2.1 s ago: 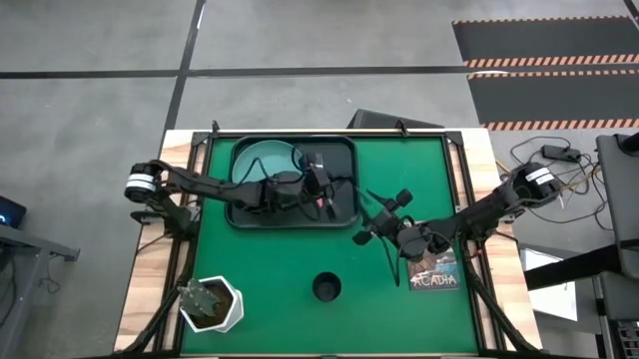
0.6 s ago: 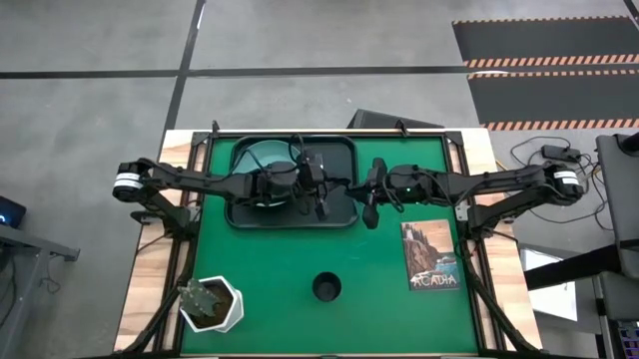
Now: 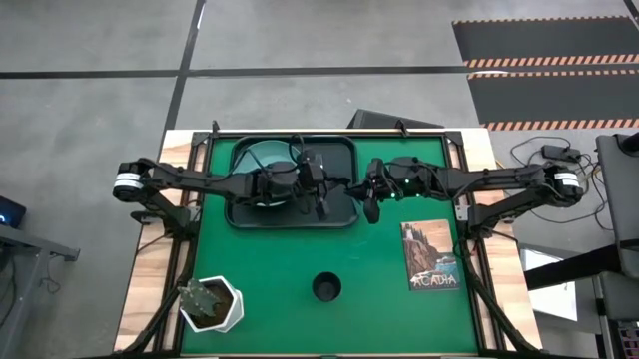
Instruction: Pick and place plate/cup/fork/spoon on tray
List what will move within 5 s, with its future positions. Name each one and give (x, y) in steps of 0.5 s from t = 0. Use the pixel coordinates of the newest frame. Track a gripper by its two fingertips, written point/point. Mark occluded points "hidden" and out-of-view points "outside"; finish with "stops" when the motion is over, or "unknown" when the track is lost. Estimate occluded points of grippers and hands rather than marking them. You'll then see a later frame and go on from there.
spoon with blue handle: (349, 184) (349, 183) (343, 183) (337, 182) (330, 182) (335, 179) stops
robot's left gripper: (345, 178)/(345, 178) (345, 177)/(345, 178) (340, 175)/(342, 182) (323, 171)/(325, 179) (320, 176)/(322, 183) stops
robot's right gripper: (344, 189)/(344, 189) (344, 188)/(344, 188) (342, 184)/(342, 183) (333, 175)/(333, 175) (324, 173)/(324, 173) (329, 172)/(329, 172) (332, 172)/(334, 172) (331, 173)/(335, 171) (333, 173)/(339, 170) (337, 170)/(342, 166) (343, 161)/(343, 161)

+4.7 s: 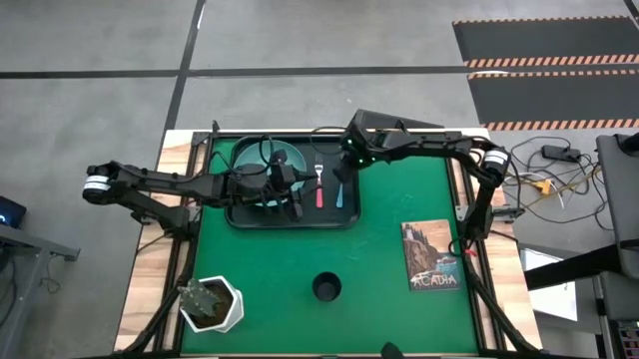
robot's left gripper: (318, 177)/(320, 184) (311, 175)/(314, 183) (310, 176)/(312, 184) (310, 176)/(312, 184) (310, 176)/(312, 184) (310, 176)/(312, 184) (310, 176)/(312, 184) (310, 176)/(312, 184) (307, 176)/(310, 184) (286, 189)/(287, 197) (267, 186)/(269, 194)
robot's right gripper: (340, 163)/(344, 160) (344, 165)/(344, 165) (343, 167)/(343, 167) (345, 164)/(345, 164) (342, 161)/(342, 161) (344, 163)/(344, 163) (341, 162)/(341, 162) (339, 171)/(339, 171) (339, 180)/(339, 180) (362, 198)/(362, 198) (381, 202)/(381, 202)

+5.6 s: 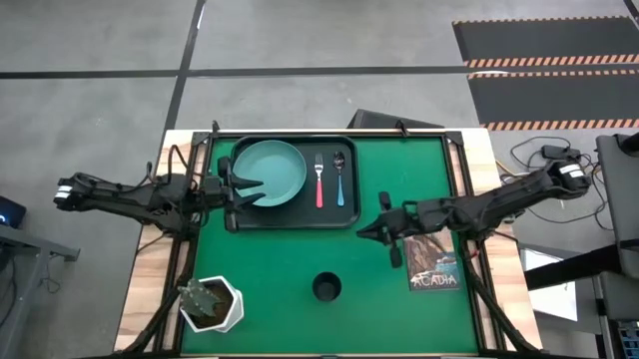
black cup: (326, 286) (326, 286) (326, 286) (326, 286) (322, 232) (317, 178) (313, 135) stops
robot's right gripper: (357, 233)/(357, 233) (332, 262)/(332, 262) (318, 278)/(316, 269) (320, 282)/(317, 272) (318, 278)/(318, 278) (308, 182)/(308, 182) (317, 121)/(317, 121) (311, 117)/(311, 117) (311, 117)/(311, 117) (314, 119)/(314, 119) (315, 126)/(315, 126)

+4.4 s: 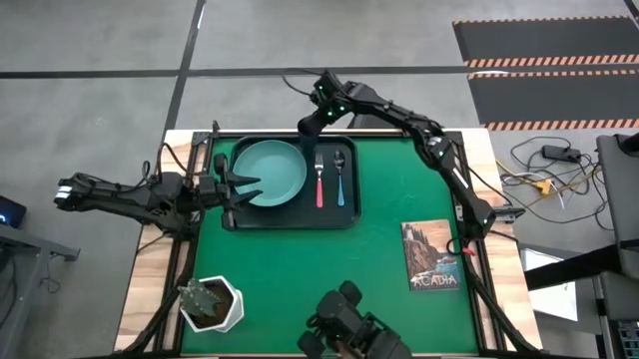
robot's left gripper: (261, 180)/(262, 189) (261, 180)/(262, 189) (261, 180)/(262, 189) (261, 181)/(262, 190) (262, 183)/(264, 192) (265, 185)/(266, 194) (268, 177)/(271, 184) (256, 166)/(256, 167) (244, 178)/(244, 178) (251, 189)/(251, 189) (250, 187)/(250, 187)
robot's right gripper: (313, 121)/(313, 121) (315, 125)/(315, 125) (313, 127)/(316, 124) (311, 131)/(315, 126) (338, 178)/(339, 171) (379, 193)/(379, 188) (404, 196)/(404, 192) (411, 198)/(411, 194) (405, 205)/(405, 202) stops

